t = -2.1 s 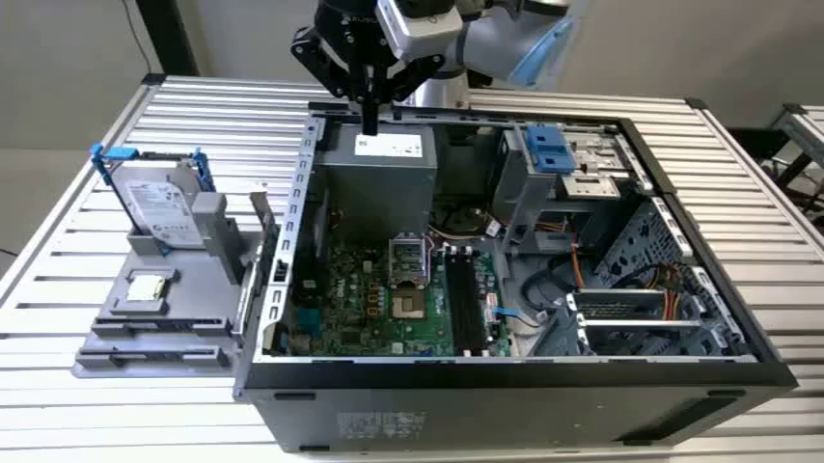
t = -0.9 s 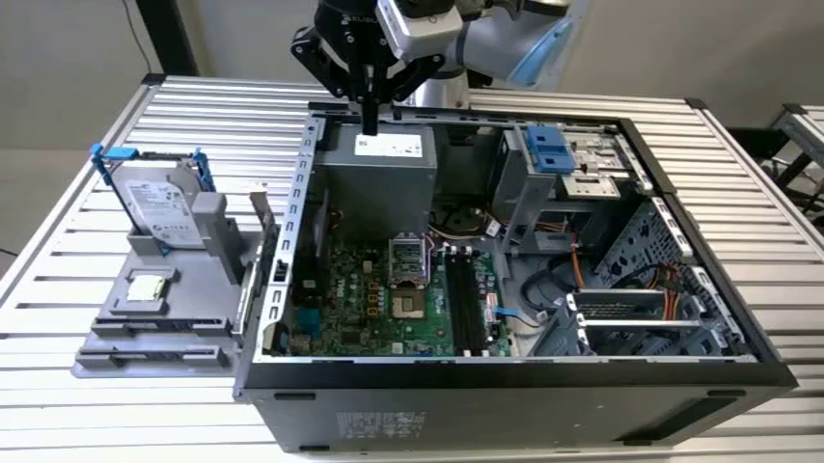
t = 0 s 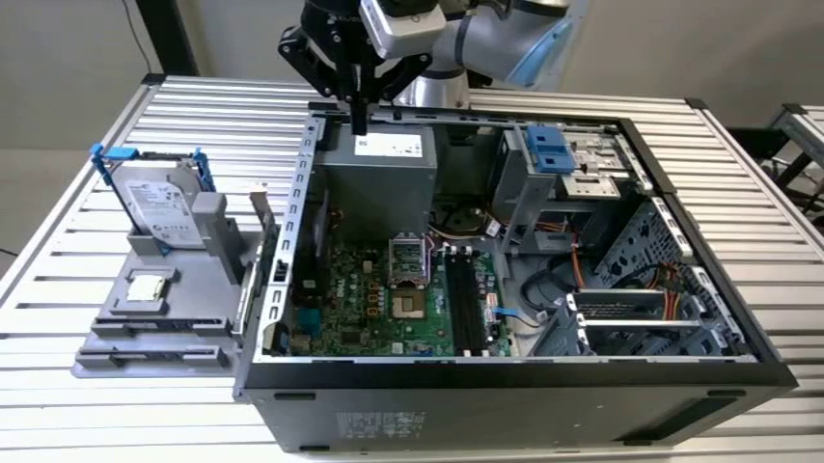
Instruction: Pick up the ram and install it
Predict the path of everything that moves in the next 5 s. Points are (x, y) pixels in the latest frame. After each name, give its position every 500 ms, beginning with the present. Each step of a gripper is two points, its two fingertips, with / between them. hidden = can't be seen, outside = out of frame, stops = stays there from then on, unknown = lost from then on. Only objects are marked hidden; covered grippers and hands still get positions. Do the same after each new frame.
gripper: (358, 130)/(358, 130) (346, 130)/(346, 130) (334, 130)/(334, 130) (323, 129)/(323, 129) (312, 129)/(312, 129) (298, 128)/(298, 128) (284, 128)/(284, 128) (270, 127)/(270, 127) (257, 127)/(257, 127) (246, 127)/(246, 127) (235, 126)/(235, 126)

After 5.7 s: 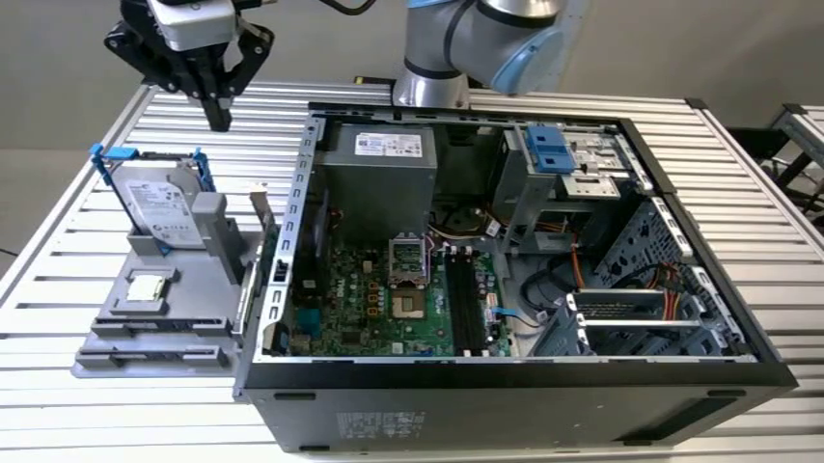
gripper: (221, 126)/(221, 126) (211, 125)/(211, 125) (202, 125)/(202, 125) (189, 125)/(189, 125) (170, 124)/(170, 124) (150, 123)/(150, 123) (135, 123)/(135, 123) (127, 123)/(127, 123) (120, 122)/(120, 122) stops

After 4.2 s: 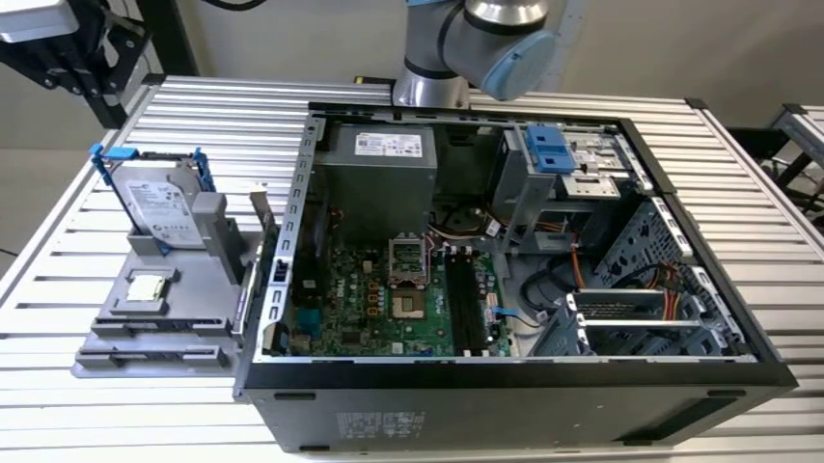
gripper: (118, 122)/(118, 122) (118, 122)/(118, 122) (116, 126)/(116, 126) (114, 130)/(114, 130) (112, 135)/(112, 135) (107, 142)/(107, 142) (102, 150)/(102, 150) (98, 157)/(98, 157) (94, 164)/(94, 164) (89, 172)/(89, 172) (84, 182)/(84, 182)

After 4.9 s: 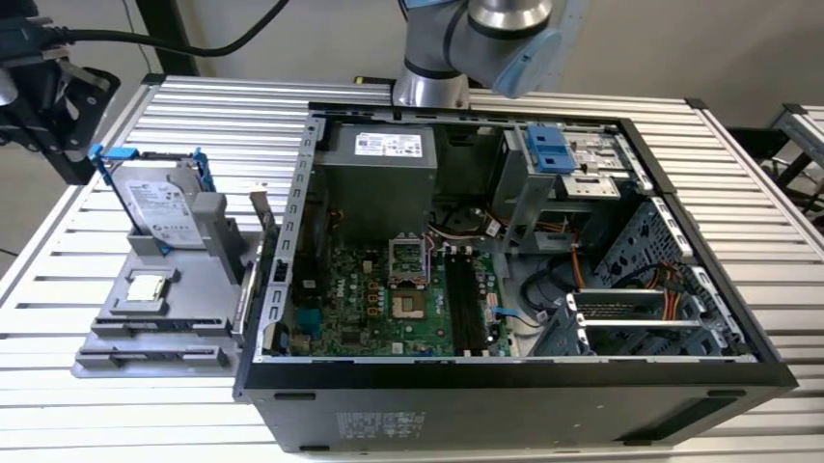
gripper: (85, 180)/(85, 180) (79, 189)/(79, 189) (73, 199)/(73, 199) (67, 208)/(67, 208) stops

